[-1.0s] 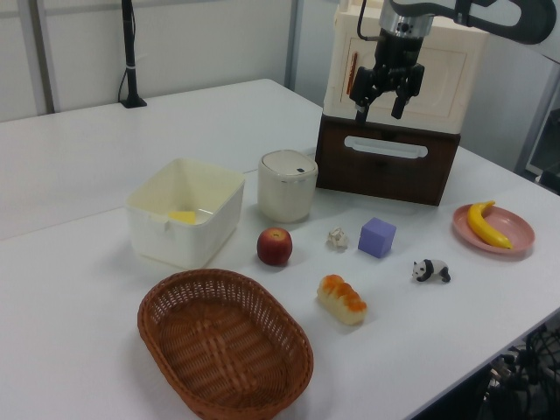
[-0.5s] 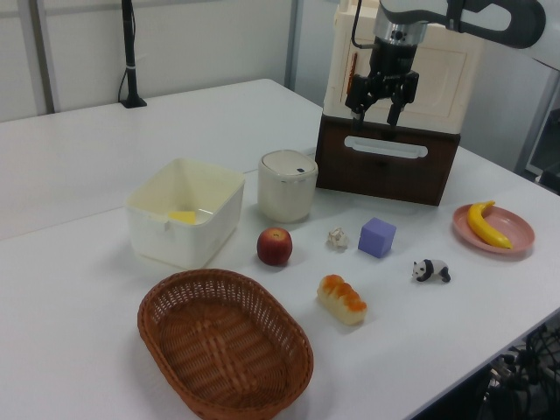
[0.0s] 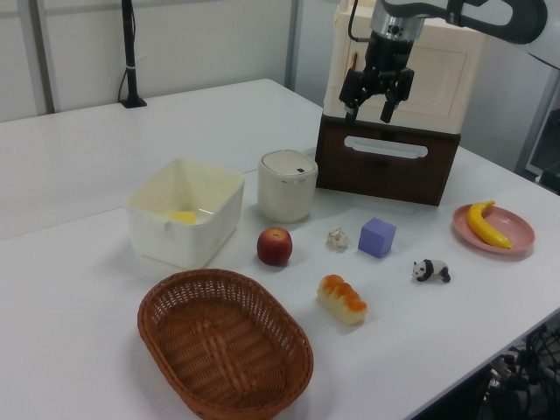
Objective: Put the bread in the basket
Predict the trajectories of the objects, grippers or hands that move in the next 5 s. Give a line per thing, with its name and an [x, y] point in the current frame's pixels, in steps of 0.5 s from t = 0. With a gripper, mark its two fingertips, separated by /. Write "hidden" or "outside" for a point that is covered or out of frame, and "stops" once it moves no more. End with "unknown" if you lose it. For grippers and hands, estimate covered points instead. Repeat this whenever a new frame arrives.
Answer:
gripper: [384, 122]/[351, 126] [383, 123]/[350, 127] [382, 124]/[349, 128] [380, 127]/[347, 132] [374, 132]/[341, 138] [383, 133]/[350, 139] [369, 170]/[337, 179] [366, 216]/[336, 229] [352, 251]/[323, 266] [350, 268]/[320, 282] [352, 278]/[322, 292]

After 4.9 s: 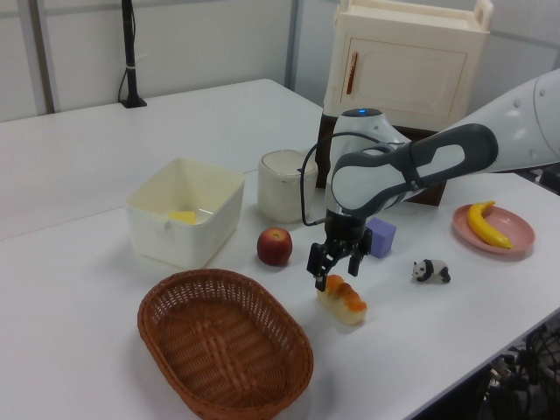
golden bread roll: [341, 299] [341, 299] [339, 300] [336, 299] [335, 298] [330, 289] [313, 269] [280, 262] [239, 291] [230, 321] [239, 326]
gripper: [352, 275]/[321, 288] [353, 289]/[323, 303] [342, 298]/[328, 304] [337, 297]/[330, 301] [335, 297]/[331, 299] [333, 294]/[329, 295] [319, 269]/[315, 271] [279, 259]/[275, 261] [235, 289]/[230, 291] [232, 303]/[210, 316] [243, 263]/[207, 282]

